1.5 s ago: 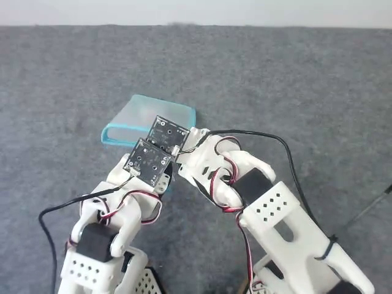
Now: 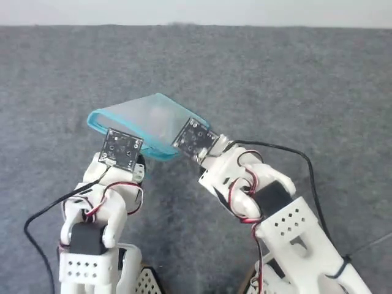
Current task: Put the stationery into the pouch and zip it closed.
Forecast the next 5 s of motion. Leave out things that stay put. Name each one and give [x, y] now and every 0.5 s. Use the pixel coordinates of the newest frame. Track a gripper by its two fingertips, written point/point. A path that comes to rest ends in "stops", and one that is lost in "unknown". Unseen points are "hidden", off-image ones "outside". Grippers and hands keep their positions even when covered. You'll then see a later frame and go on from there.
translucent pouch with blue trim: [152, 127] [157, 124] [159, 122] [159, 123] [157, 122] [154, 121] [153, 121] stops
left gripper: [132, 146]/[138, 148] [144, 148]/[149, 151] [145, 149]/[151, 151] [146, 149]/[151, 151] [146, 148]/[151, 151] [146, 148]/[151, 150] [139, 147]/[145, 149] [132, 146]/[138, 148] stops
right gripper: [187, 140]/[191, 135] [165, 156]/[183, 139] [166, 155]/[197, 128] [170, 151]/[202, 124] [166, 145]/[194, 122] [163, 140]/[180, 126] [176, 135]/[183, 127] [183, 133]/[194, 124] [165, 142]/[200, 114] [156, 149]/[195, 116] [149, 145]/[186, 114]

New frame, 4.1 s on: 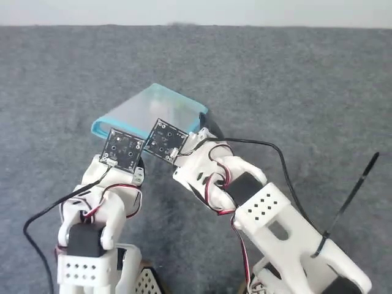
translucent pouch with blue trim: [153, 119] [153, 119] [152, 119] [153, 116] [154, 113] [165, 122] [182, 131] [190, 142] [207, 149] [214, 151] [214, 151]
left gripper: [132, 146]/[138, 148] [132, 147]/[137, 149] [129, 146]/[134, 148] [133, 147]/[139, 149] [138, 148]/[143, 151] [129, 146]/[135, 148] [122, 144]/[127, 146] [118, 145]/[126, 147] [135, 150]/[155, 156] [125, 146]/[163, 152] [119, 138]/[162, 144]
right gripper: [161, 143]/[201, 112] [154, 151]/[193, 118] [148, 144]/[185, 113] [146, 134]/[167, 116] [155, 122]/[161, 116] [170, 130]/[175, 125] [195, 141]/[200, 136] [235, 142]/[240, 139] [249, 141]/[255, 139] [262, 143]/[268, 141] [278, 157]/[284, 155]

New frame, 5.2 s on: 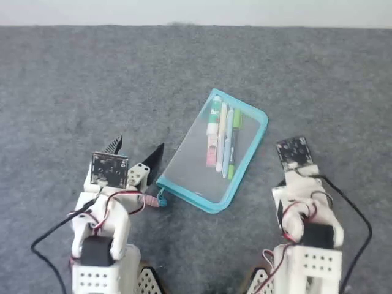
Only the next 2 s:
left gripper: [122, 135]/[164, 143] [123, 150]/[164, 161] [124, 165]/[164, 179] [125, 173]/[165, 190] [125, 173]/[165, 190]
right gripper: [285, 164]/[291, 163] [294, 171]/[299, 170] [302, 178]/[308, 178] [307, 183]/[313, 183] [307, 183]/[313, 183]

